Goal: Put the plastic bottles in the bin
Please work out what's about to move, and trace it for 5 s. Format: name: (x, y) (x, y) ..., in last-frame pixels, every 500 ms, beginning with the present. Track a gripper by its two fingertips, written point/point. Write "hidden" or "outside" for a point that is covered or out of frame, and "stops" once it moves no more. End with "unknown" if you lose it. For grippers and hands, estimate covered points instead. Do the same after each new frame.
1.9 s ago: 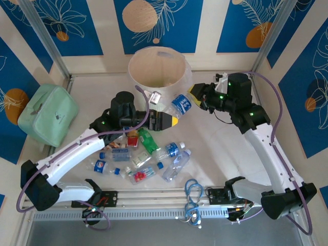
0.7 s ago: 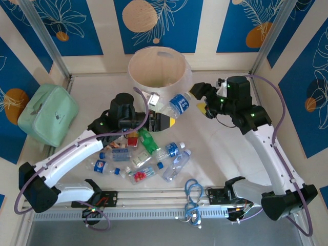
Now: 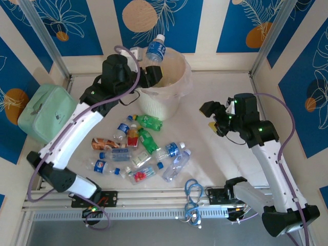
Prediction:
blue-label water bottle: (155, 55) (160, 55) (164, 57) (167, 61) (169, 67) (171, 72) (171, 78) (168, 86) (161, 95) (160, 98) (161, 98)
white lined bin: (159, 82) (159, 82) (159, 82) (159, 82) (160, 82) (162, 84) (164, 89) stops
green soda bottle: (148, 122) (148, 122) (148, 122) (148, 122) (148, 122) (148, 122) (146, 125) (144, 126) stops
robot's left gripper: (150, 71)/(160, 70) (155, 64)/(166, 62) (158, 71)/(168, 70) (161, 72)/(171, 70) (162, 79)/(172, 78) (164, 83)/(174, 83) (164, 90)/(174, 90) (160, 91)/(172, 91) (151, 84)/(168, 86) (134, 83)/(151, 83) (128, 103)/(144, 102)
robot's right gripper: (201, 110)/(210, 123) (197, 117)/(207, 129) (196, 120)/(206, 131) (196, 121)/(206, 132) (196, 121)/(206, 133) (196, 121)/(206, 133) (195, 121)/(205, 133) (191, 130)/(203, 141) (183, 150)/(197, 159) (179, 152)/(192, 161) (179, 154)/(191, 163)

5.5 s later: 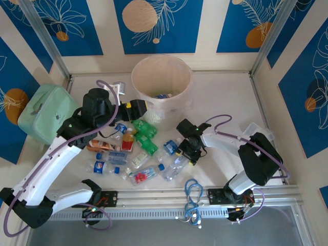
clear unlabelled bottle: (177, 166) (181, 148) (184, 131) (180, 117) (178, 114) (177, 114) (177, 113) (178, 112) (173, 98) (163, 73) (162, 76)
robot's left gripper: (131, 105)/(145, 103) (133, 104)/(147, 103) (151, 104)/(161, 106) (165, 118)/(175, 127) (170, 124)/(180, 134) (168, 120)/(176, 129) (167, 119)/(174, 127) (168, 118)/(174, 124) (167, 114)/(172, 117) (147, 78)/(154, 77) (152, 79)/(160, 79)
robot's right gripper: (181, 155)/(190, 161) (186, 143)/(195, 149) (193, 114)/(201, 120) (187, 100)/(194, 106) (185, 99)/(191, 105) (184, 99)/(190, 106) (183, 99)/(190, 105) (185, 98)/(192, 106) (186, 95)/(197, 109) (202, 107)/(213, 120) (199, 122)/(211, 135)

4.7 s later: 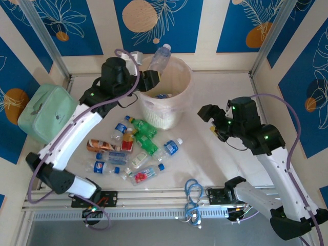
clear unlabelled bottle: (159, 63) (164, 85) (167, 91) stops
blue-label water bottle: (168, 150) (168, 150) (168, 150) (168, 150) (168, 150) (168, 151) (169, 148) (181, 140) (188, 121) (184, 120) (182, 118)
robot's left gripper: (150, 75)/(158, 75) (150, 79)/(162, 79) (137, 78)/(151, 78) (121, 106)/(135, 106) (125, 109)/(138, 109) (126, 112)/(139, 111) (127, 112)/(140, 111) (140, 113)/(152, 113) (161, 118)/(171, 124) (170, 127)/(180, 136) (173, 129)/(180, 137)
robot's right gripper: (200, 114)/(212, 127) (195, 128)/(207, 140) (182, 133)/(194, 142) (177, 137)/(189, 148) (171, 140)/(183, 151) (169, 143)/(179, 152) (172, 139)/(180, 147) (187, 132)/(195, 140) (193, 110)/(200, 118) (189, 109)/(196, 117) (187, 107)/(193, 115)

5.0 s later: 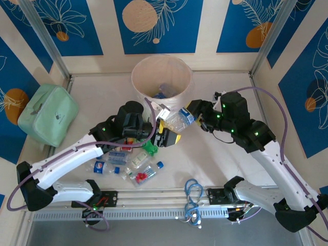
blue-label water bottle: (160, 98) (160, 98) (160, 98) hidden (160, 98) (160, 98) (160, 98) (156, 98) (154, 98) stops
blue-label water bottle: (182, 118) (182, 117) (175, 107) (162, 86) (151, 66) (156, 64) (159, 69) (154, 85) stops
robot's left gripper: (173, 129)/(180, 137) (172, 128)/(178, 134) (168, 124)/(175, 130) (154, 103)/(163, 107) (146, 82)/(156, 82) (150, 80)/(160, 78) (153, 84)/(163, 83) (148, 82)/(165, 80) (92, 85)/(112, 77) (85, 142)/(100, 130) (88, 148)/(98, 134)
robot's right gripper: (187, 107)/(193, 115) (186, 106)/(193, 115) (200, 100)/(209, 116) (205, 106)/(214, 122) (200, 114)/(209, 129) (191, 124)/(202, 137) (190, 124)/(202, 137) (188, 124)/(201, 137) (176, 123)/(192, 132) (171, 127)/(188, 134) (172, 129)/(189, 136)

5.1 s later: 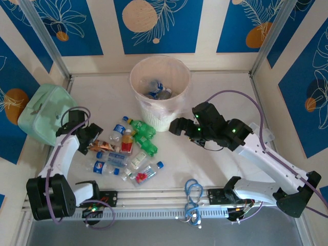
brown coffee bottle: (102, 146) (104, 145) (104, 141) (109, 117) (131, 82) (153, 84) (156, 86) (159, 87) (160, 88) (159, 74) (157, 81)
robot's left gripper: (88, 147)/(98, 133) (91, 148)/(99, 136) (92, 146)/(98, 137) (94, 117)/(97, 108) (127, 73)/(126, 66) (152, 74)/(148, 70) (156, 75)/(151, 72) (157, 78)/(154, 75) (155, 84)/(154, 77) (109, 100)/(122, 88) (94, 128)/(111, 116)
robot's right gripper: (172, 129)/(189, 136) (171, 130)/(188, 137) (171, 130)/(186, 136) (159, 126)/(174, 128) (153, 110)/(166, 114) (161, 98)/(168, 104) (161, 100)/(167, 104) (161, 104)/(165, 107) (163, 105)/(168, 107) (160, 89)/(166, 91) (158, 85)/(167, 86)

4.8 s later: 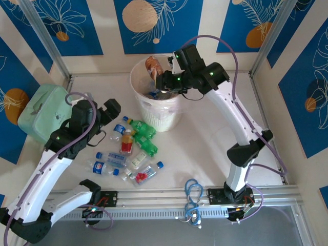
brown coffee bottle: (156, 72) (160, 94) hidden (164, 94) stops
Pepsi bottle: (119, 130) (119, 130) (119, 130) (119, 130) (118, 129) (112, 126) (105, 121) (101, 118) (101, 119) (102, 120) (105, 120)
red-label tea bottle: (127, 143) (127, 143) (127, 143) (127, 143) (126, 142) (124, 137) (121, 131) (119, 128) stops
clear blue-capped bottle: (113, 159) (113, 159) (113, 159) (113, 159) (114, 157) (117, 154) (121, 151) (124, 149) stops
Pepsi bottle: (102, 168) (102, 168) (102, 168) (102, 168) (103, 166) (107, 163) (112, 160) (114, 158) stops
robot's left gripper: (100, 115)/(115, 104) (88, 146)/(105, 132) (86, 168)/(99, 154) (89, 171)/(98, 157) (96, 167)/(103, 155) (103, 162)/(111, 150) (95, 140)/(110, 127) (92, 110)/(110, 104) (93, 111)/(111, 107) (94, 118)/(111, 115) (96, 121)/(113, 117)
robot's right gripper: (158, 86)/(165, 87) (156, 85)/(171, 87) (155, 94)/(171, 94) (159, 114)/(175, 113) (165, 116)/(181, 117) (167, 117)/(182, 118) (167, 117)/(183, 119) (167, 120)/(182, 122) stops

